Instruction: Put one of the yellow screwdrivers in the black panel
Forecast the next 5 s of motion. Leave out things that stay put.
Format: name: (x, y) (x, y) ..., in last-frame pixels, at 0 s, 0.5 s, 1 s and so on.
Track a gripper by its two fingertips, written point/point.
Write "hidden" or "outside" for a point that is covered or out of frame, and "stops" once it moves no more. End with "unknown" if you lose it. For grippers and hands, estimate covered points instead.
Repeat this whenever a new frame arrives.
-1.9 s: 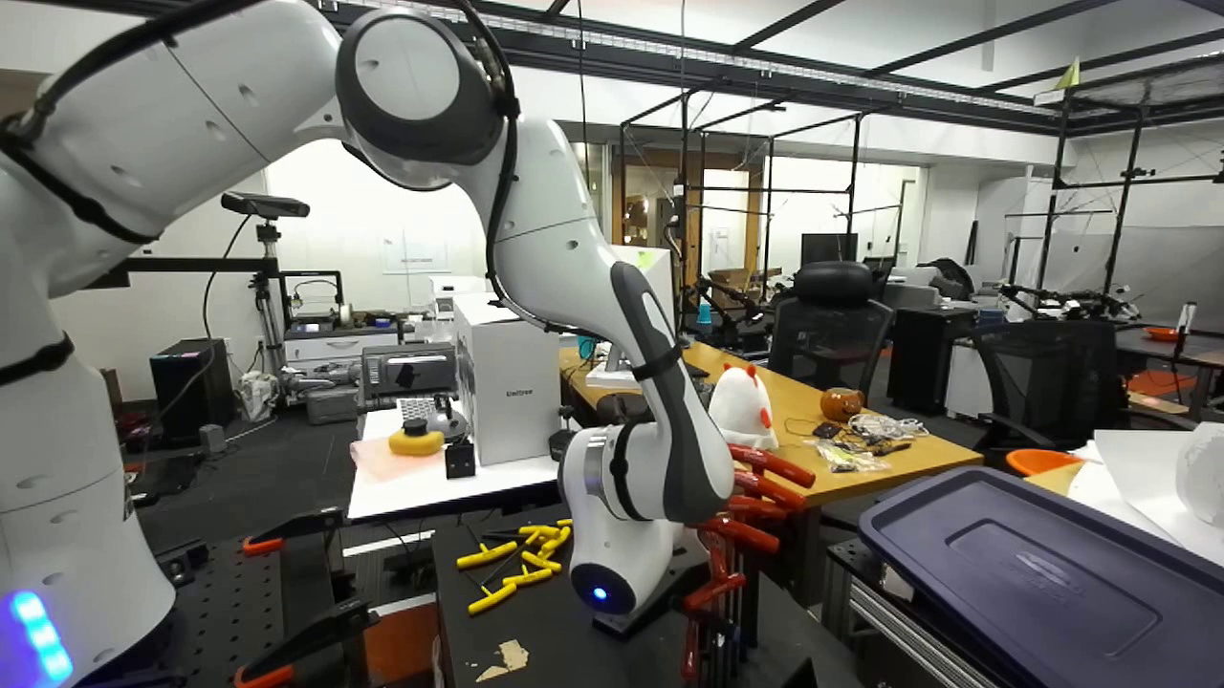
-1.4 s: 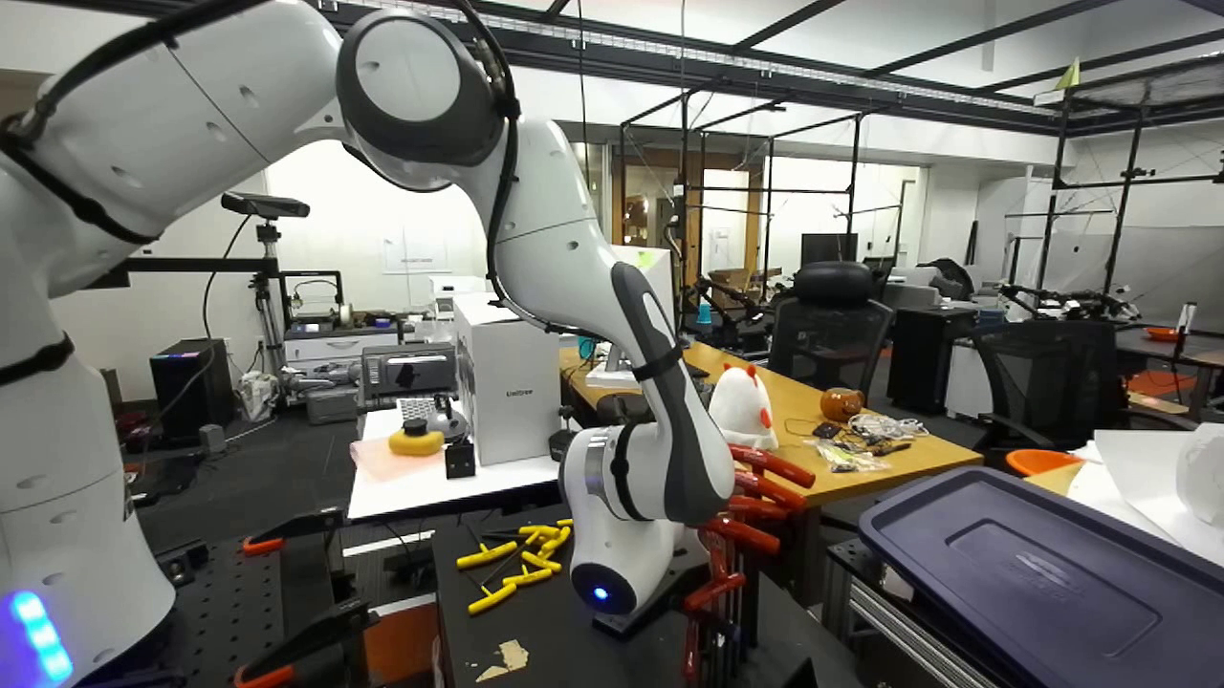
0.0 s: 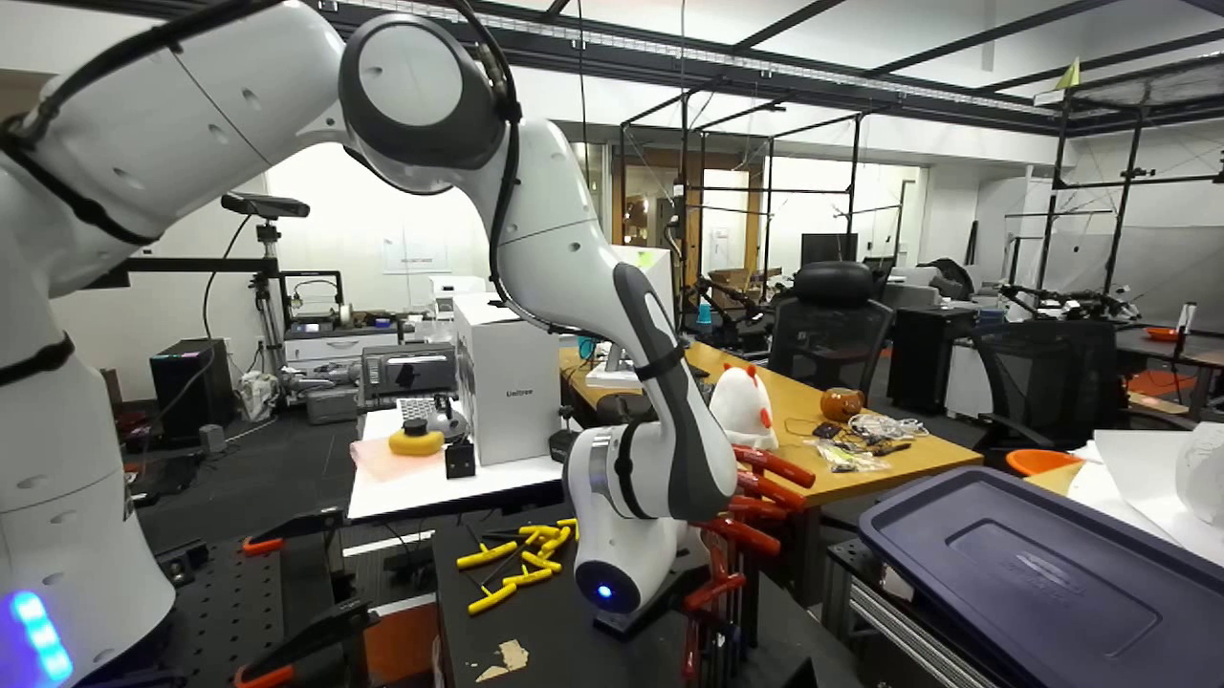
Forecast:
gripper: (700, 452)/(704, 439) (702, 451)/(705, 439) (702, 451)/(705, 439) (702, 451)/(705, 439) (702, 451)/(705, 438) (701, 451)/(705, 438) (703, 454)/(706, 442) (704, 454)/(707, 442) (700, 465)/(707, 439) (692, 480)/(705, 433) (695, 489)/(707, 440)

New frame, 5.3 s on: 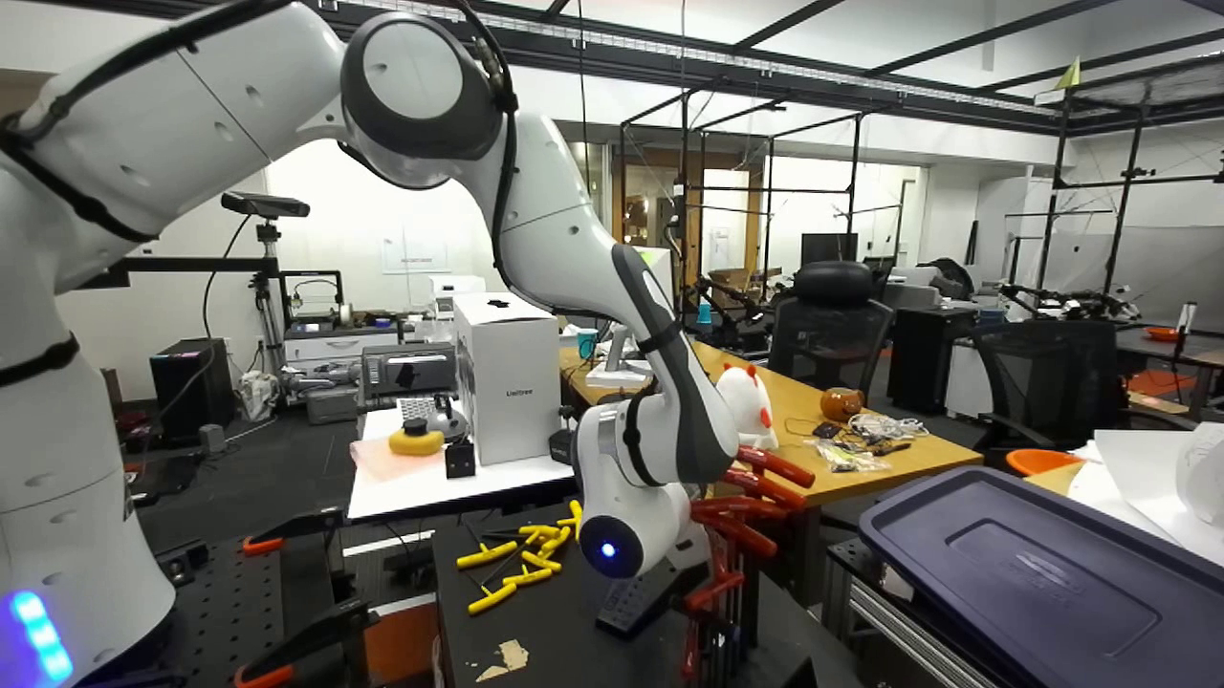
gripper: (697, 491)/(707, 440) (686, 497)/(696, 443) (650, 517)/(664, 462) (602, 528)/(619, 474) (557, 510)/(572, 460) (566, 479)/(580, 437) (587, 478)/(598, 444) (621, 441)/(622, 419) (641, 409)/(633, 397) (635, 389)/(621, 377) (617, 385)/(602, 370)

